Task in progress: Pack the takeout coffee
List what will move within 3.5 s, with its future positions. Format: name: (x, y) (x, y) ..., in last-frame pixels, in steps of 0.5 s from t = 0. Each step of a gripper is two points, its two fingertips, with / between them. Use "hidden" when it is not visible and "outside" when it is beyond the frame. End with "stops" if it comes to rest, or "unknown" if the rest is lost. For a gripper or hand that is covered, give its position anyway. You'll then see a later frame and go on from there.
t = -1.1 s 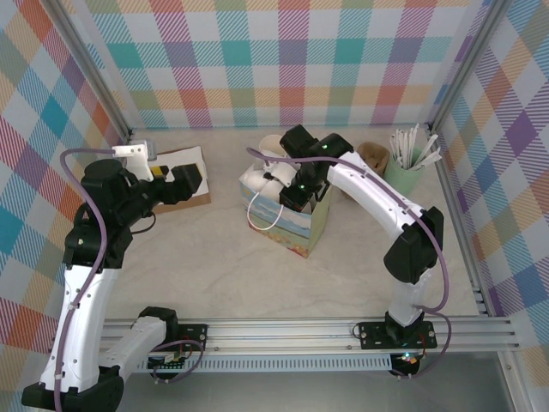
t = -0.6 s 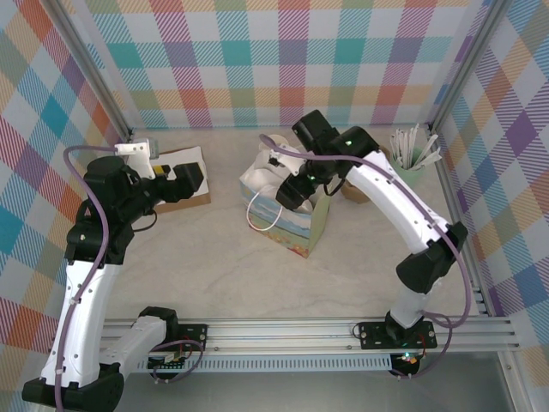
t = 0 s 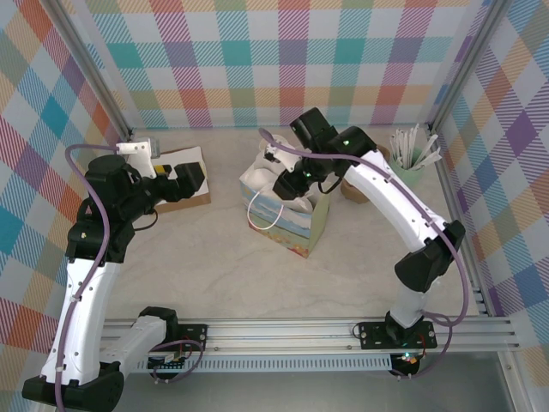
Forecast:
white pulp cup carrier: (280, 185) (280, 197) stops
robot's left gripper: (172, 167)/(201, 165) (172, 167)/(201, 165) (172, 171)/(201, 168) (163, 196)/(192, 184) (159, 206)/(190, 196) (168, 206)/(198, 203) (178, 206)/(207, 206) (176, 205)/(205, 203)
robot's right gripper: (277, 192)/(283, 184) (286, 204)/(287, 203) (287, 196)/(303, 179) (341, 181)/(374, 172) (371, 216)/(404, 219) (365, 207)/(395, 208) (361, 202)/(390, 201) (362, 198)/(390, 197)

